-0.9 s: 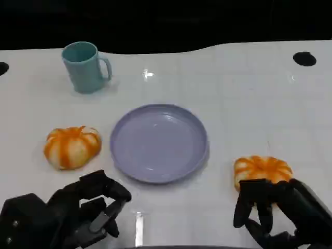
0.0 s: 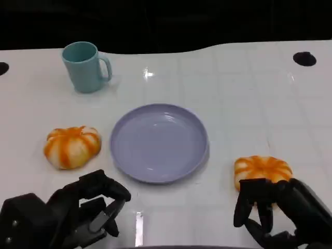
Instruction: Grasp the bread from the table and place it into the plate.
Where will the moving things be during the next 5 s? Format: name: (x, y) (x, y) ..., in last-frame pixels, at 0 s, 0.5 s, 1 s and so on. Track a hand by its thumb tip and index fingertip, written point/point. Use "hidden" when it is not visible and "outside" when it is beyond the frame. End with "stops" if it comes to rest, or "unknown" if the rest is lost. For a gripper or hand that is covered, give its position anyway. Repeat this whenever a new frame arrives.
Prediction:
orange striped bread roll: (263, 181) (263, 181) (263, 181) (263, 181) (263, 181) (259, 173) (254, 163) (238, 150) (206, 131) (175, 127) (163, 139)
left robot hand: (122, 201)/(129, 198) (121, 202)/(128, 199) (122, 202)/(128, 199) (124, 201)/(130, 199) (126, 200)/(132, 198) (128, 200)/(135, 198) (129, 200)/(136, 198) (130, 200)/(137, 198) stops
right robot hand: (246, 220)/(237, 225) (245, 213)/(229, 202) (250, 211)/(229, 184) (259, 212)/(235, 169) (267, 212)/(241, 157) (261, 202)/(241, 156) (255, 189)/(239, 154) (239, 174)/(227, 144) (207, 156)/(198, 125) (178, 150)/(167, 119) (170, 152)/(154, 117)

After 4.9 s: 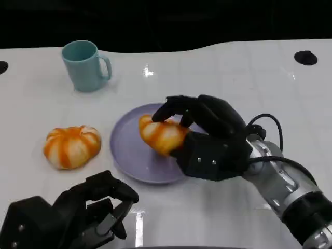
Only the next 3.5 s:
orange striped bread roll: (165, 134) (154, 158) stops
left robot hand: (130, 202)/(136, 200) (133, 203)/(140, 201) (136, 205)/(142, 203) (135, 205)/(141, 202) (133, 206)/(139, 203) (130, 206)/(136, 204) (127, 205)/(134, 203) (126, 205)/(132, 203)
right robot hand: (171, 153)/(154, 120) (170, 150)/(155, 107) (183, 166)/(166, 120) (209, 177)/(190, 160) (233, 198)/(220, 193) (255, 215)/(245, 220) stops

